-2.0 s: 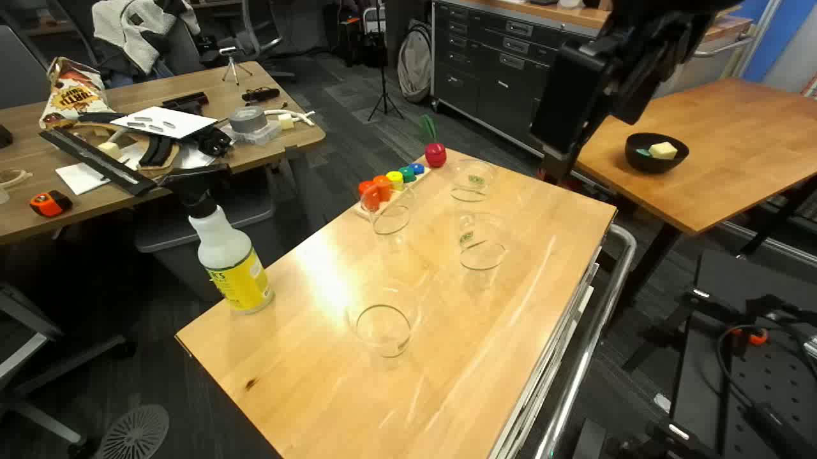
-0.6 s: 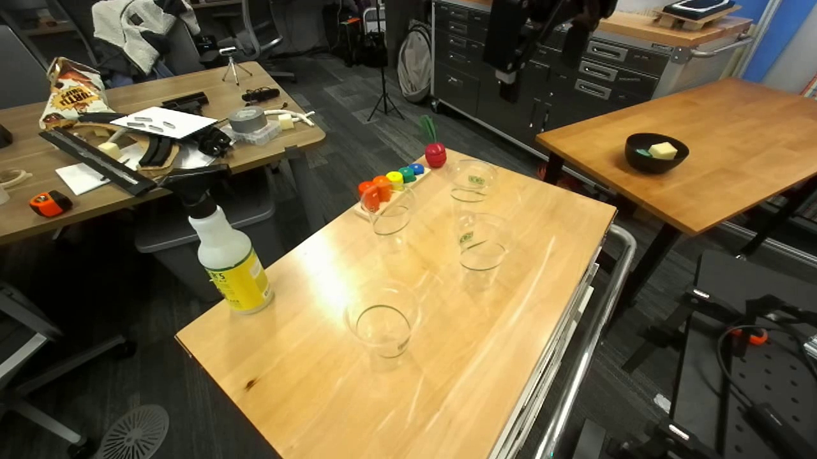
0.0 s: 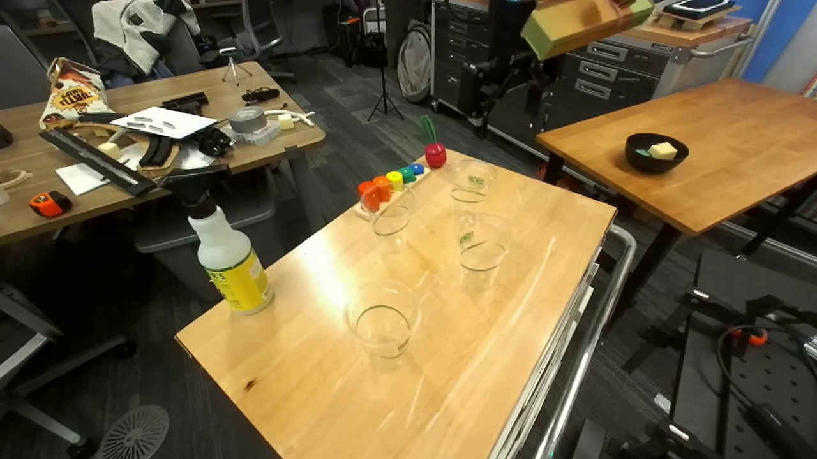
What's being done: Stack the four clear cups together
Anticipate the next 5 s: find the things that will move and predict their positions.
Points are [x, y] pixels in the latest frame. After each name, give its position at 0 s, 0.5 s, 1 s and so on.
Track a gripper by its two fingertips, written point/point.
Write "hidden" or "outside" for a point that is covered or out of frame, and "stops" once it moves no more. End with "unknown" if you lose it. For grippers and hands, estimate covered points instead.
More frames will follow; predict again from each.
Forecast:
clear plastic cup: [472, 191] [472, 191] [472, 191] [472, 191] [475, 194] [473, 190] [459, 151] [443, 114] [395, 127] [373, 170] [366, 173]
gripper: [528, 117]/[481, 139] [523, 136]/[480, 154] [519, 153]/[477, 170] [513, 171]/[475, 188] [504, 194]/[489, 200] [493, 193]/[490, 194] [488, 172]/[485, 173] [468, 108]/[466, 108] [421, 121]/[419, 121] [399, 176]/[397, 176] [388, 169]/[386, 169]

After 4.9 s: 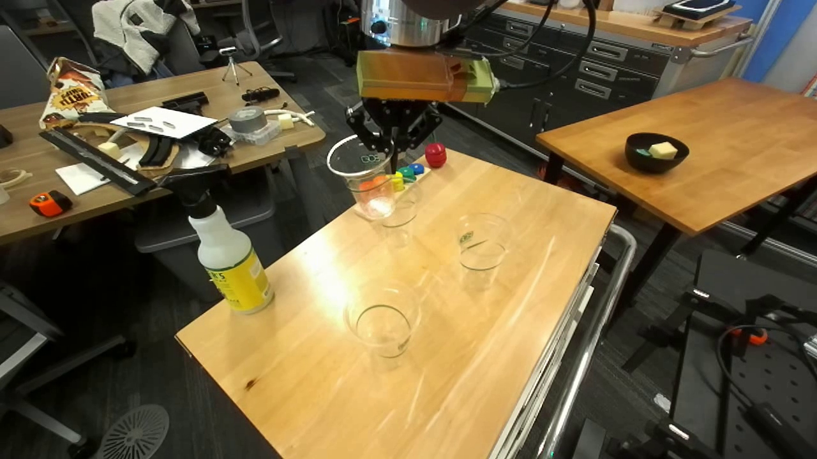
clear plastic cup: [364, 175] [370, 169] [377, 164] [383, 160] [388, 177] [392, 194] [396, 208] stops
gripper: [390, 173]/[388, 173] [386, 159]/[384, 159] [393, 149]/[392, 149] [406, 157]/[405, 157] [416, 170]/[413, 170] [419, 177]/[415, 177] [423, 175]/[390, 177] [442, 156]/[392, 164] [460, 155]/[408, 166] [459, 166]/[408, 178] [453, 179]/[404, 189]

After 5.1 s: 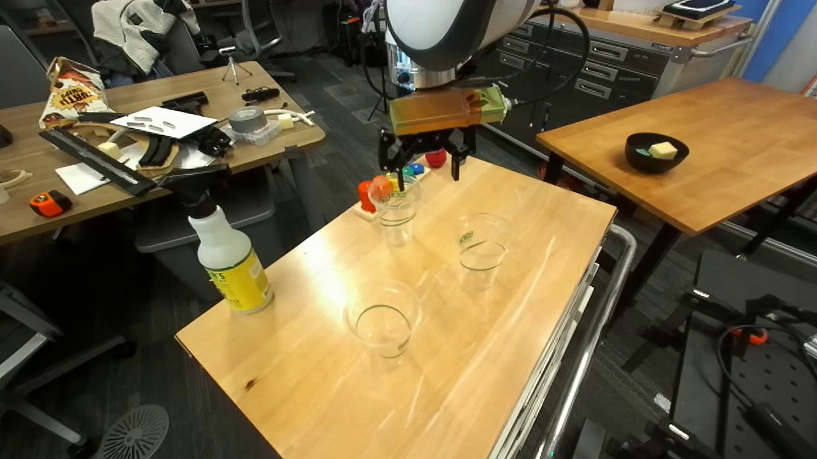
clear plastic cup: [396, 208] [396, 208] [395, 207] [389, 199] [379, 151] [414, 125] [465, 110] [501, 144] [503, 163] [498, 177] [494, 191]
clear plastic cup: [396, 213] [396, 213] [396, 212] [392, 205] [381, 160] [414, 134] [464, 119] [499, 153] [502, 172] [497, 186] [493, 199]
gripper: [453, 180]/[403, 190] [438, 194]/[405, 199] [425, 200]/[418, 201] [414, 191]/[410, 191] [400, 147]/[396, 146] [440, 88]/[435, 86] [501, 89]/[496, 88] [538, 132]/[533, 131] [538, 153]/[533, 152] [535, 165]/[530, 164] [529, 181]/[525, 180]

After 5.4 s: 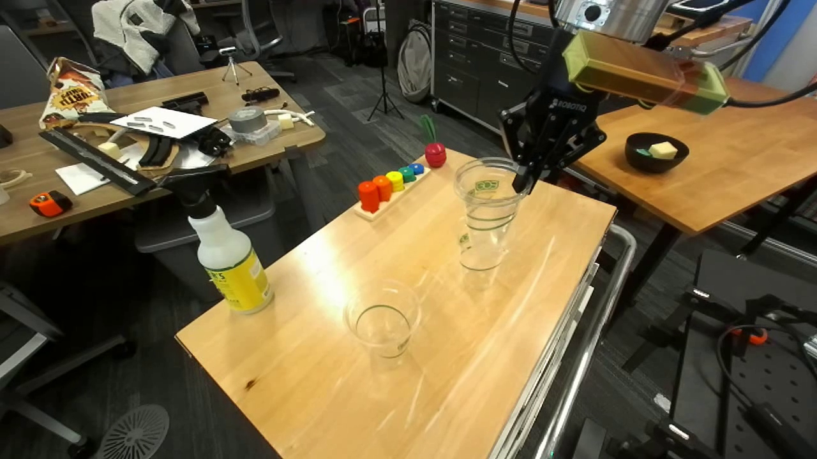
clear plastic cup: [490, 203] [495, 225] [498, 245] [494, 246] [494, 246] [494, 246] [493, 245] [488, 236] [483, 227] [457, 187] [412, 190]
clear plastic cup: [489, 210] [494, 231] [497, 249] [493, 250] [493, 250] [493, 250] [492, 249] [488, 240] [484, 231] [458, 192] [412, 196]
clear plastic cup: [483, 251] [490, 252] [496, 253] [493, 255] [493, 255] [493, 255] [492, 254] [488, 245] [484, 236] [459, 198] [414, 202]
gripper: [523, 193]/[519, 193] [518, 207]/[514, 207] [529, 207]/[500, 207] [552, 197]/[496, 202] [555, 200]/[501, 209] [545, 210]/[493, 221] [538, 230]/[501, 239] [524, 246]/[516, 248] [519, 240]/[515, 241] [495, 173]/[490, 174] [453, 180]/[447, 181]

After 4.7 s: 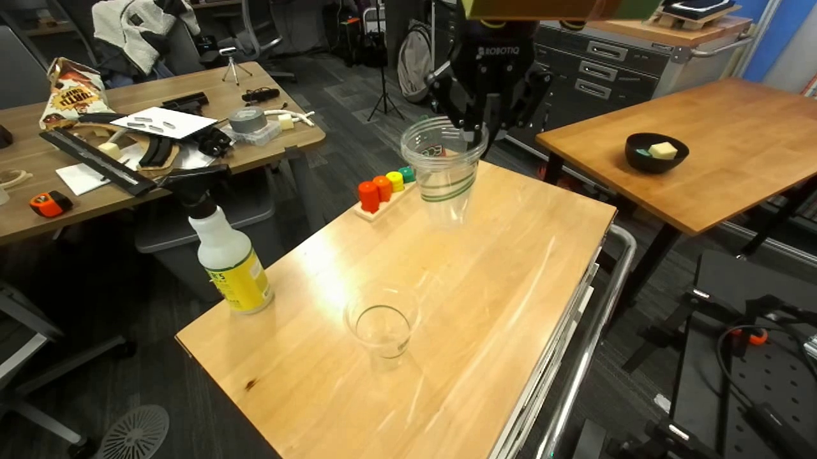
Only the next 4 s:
clear plastic cup: [444, 167] [396, 202] [391, 239] [387, 268] [386, 286] [391, 299] [395, 312] stops
clear plastic cup: [444, 172] [396, 208] [391, 244] [388, 273] [387, 291] [391, 303] [395, 315] stops
clear plastic cup: [446, 179] [398, 214] [393, 251] [388, 279] [387, 296] [391, 308] [395, 319] stops
gripper: [481, 160]/[475, 160] [438, 193]/[432, 194] [422, 227]/[416, 228] [428, 260]/[423, 262] [416, 275]/[411, 277] [417, 291]/[413, 293] [424, 286]/[420, 288] [440, 269]/[404, 289] [477, 209]/[423, 245]

